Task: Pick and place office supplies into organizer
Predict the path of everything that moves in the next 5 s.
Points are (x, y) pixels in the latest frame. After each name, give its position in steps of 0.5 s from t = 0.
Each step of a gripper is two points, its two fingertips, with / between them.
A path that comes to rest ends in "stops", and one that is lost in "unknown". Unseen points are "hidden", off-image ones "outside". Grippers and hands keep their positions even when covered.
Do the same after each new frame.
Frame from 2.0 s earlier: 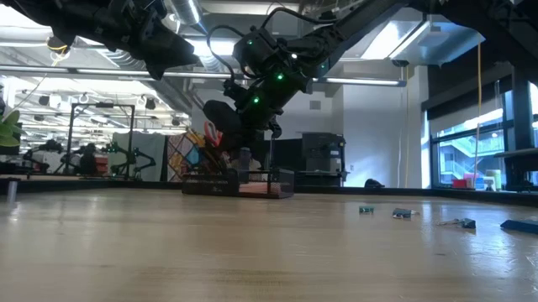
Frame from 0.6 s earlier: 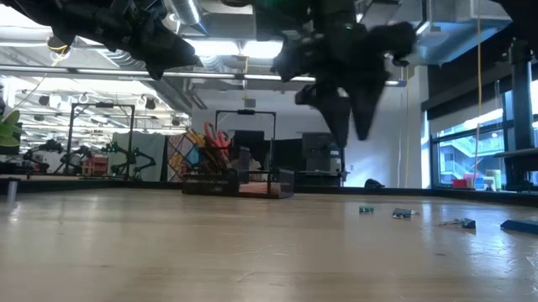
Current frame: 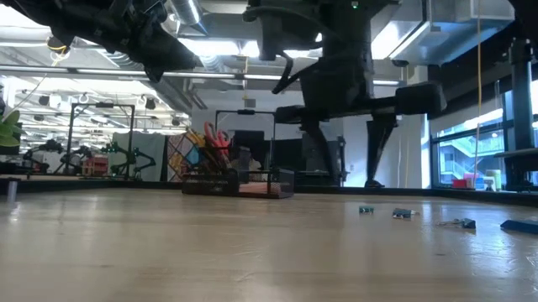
small green binder clip: (367, 210) (367, 210) (367, 210) (366, 210) (361, 209) (353, 208) (301, 179) (245, 147) (216, 142) (216, 163) (217, 187)
robot's right gripper: (371, 182)/(337, 181) (381, 182)/(343, 184) (393, 211)/(355, 211) (380, 217)/(348, 215) (377, 228)/(358, 227) (373, 227)/(360, 226) (298, 173)/(292, 172) (218, 115)/(223, 116) (215, 137)/(220, 138) (216, 160)/(220, 160) (220, 160)/(225, 160)

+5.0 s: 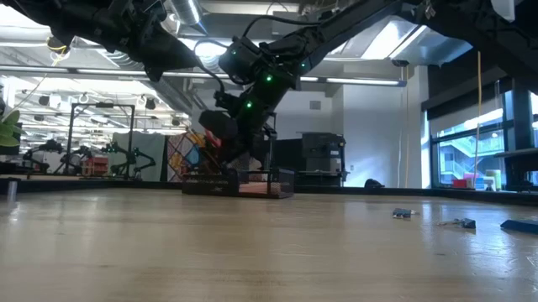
robot's left gripper: (196, 64)/(194, 56) (196, 64)/(194, 56) (196, 64)/(194, 56) (196, 64)/(194, 56) (196, 64)/(194, 56) (196, 64)/(194, 56) (196, 64)/(194, 56) (196, 64)/(194, 56) (194, 67)/(192, 60) (190, 75)/(188, 67) (190, 75)/(188, 68)
robot's right gripper: (220, 161)/(225, 160) (219, 160)/(225, 160) (219, 160)/(225, 160) (219, 160)/(225, 160) (219, 160)/(225, 160) (219, 159)/(225, 159) (216, 159)/(227, 159) (284, 138)/(287, 141) (387, 158)/(371, 160) (413, 197)/(394, 196) (404, 212)/(386, 210)

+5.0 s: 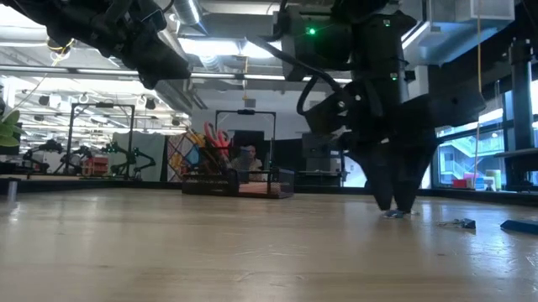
robot's right gripper: (406, 212)/(388, 210) (412, 212)/(393, 210) (423, 228)/(403, 224) (417, 228)/(407, 226) (401, 216)/(394, 214) (239, 114)/(241, 114) (217, 113)/(220, 113) (222, 131)/(226, 131) (220, 140)/(224, 140) (223, 160)/(226, 160) (227, 162)/(231, 162)

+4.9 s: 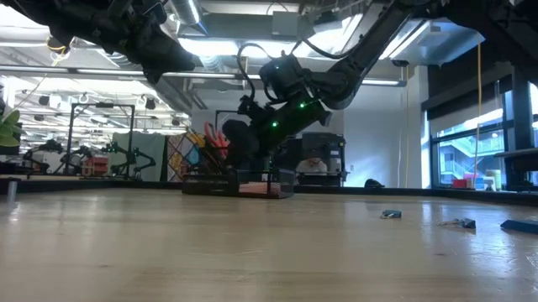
blue binder clip: (391, 215) (391, 215) (391, 215) (391, 215) (391, 215) (391, 215) (391, 215) (388, 214) (375, 203) (335, 173) hidden
robot's left gripper: (194, 67)/(192, 59) (194, 67)/(192, 59) (194, 67)/(192, 59) (194, 67)/(192, 59) (193, 70)/(191, 63) (192, 71)/(190, 64) (188, 78)/(186, 71) stops
robot's right gripper: (227, 162)/(231, 162) (227, 162)/(231, 162) (227, 163)/(232, 163) (223, 153)/(230, 154) (289, 95)/(284, 100) (387, 143)/(364, 146) (408, 210)/(382, 209) (398, 218)/(375, 215) (392, 218)/(381, 216) (342, 179)/(334, 178) (211, 106)/(214, 106)

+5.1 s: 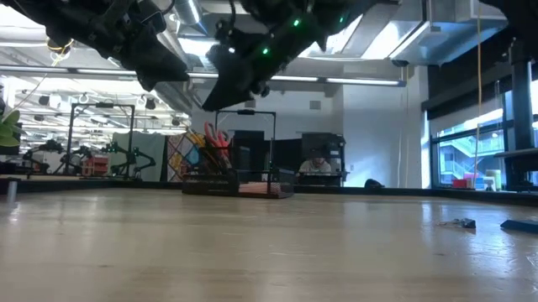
robot's right gripper: (206, 109)/(210, 109) (221, 158)/(225, 156) (229, 162)/(232, 161) (226, 163)/(230, 162) (225, 163)/(230, 161) (224, 162)/(230, 160) (236, 145)/(240, 145) (349, 148)/(341, 152) (419, 146)/(406, 150) (459, 145)/(424, 152) (496, 214)/(456, 204)

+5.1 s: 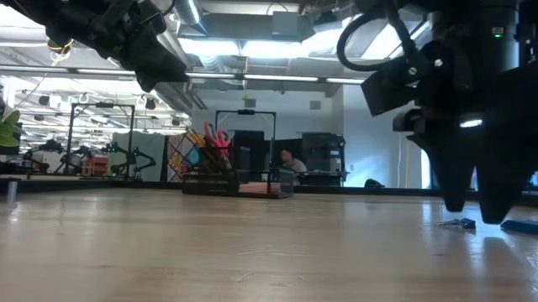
blue binder clip: (458, 223) (458, 223) (462, 224) (464, 225) (449, 220) (389, 201) hidden hidden hidden hidden hidden
robot's right gripper: (497, 222)/(458, 211) (491, 237)/(460, 227) (484, 237)/(466, 230) (480, 236)/(468, 232) (478, 235)/(467, 231) (375, 201)/(370, 198) (236, 143)/(239, 143) (225, 115)/(229, 115) (217, 141)/(222, 142) (225, 164)/(229, 164) (224, 163)/(229, 163)

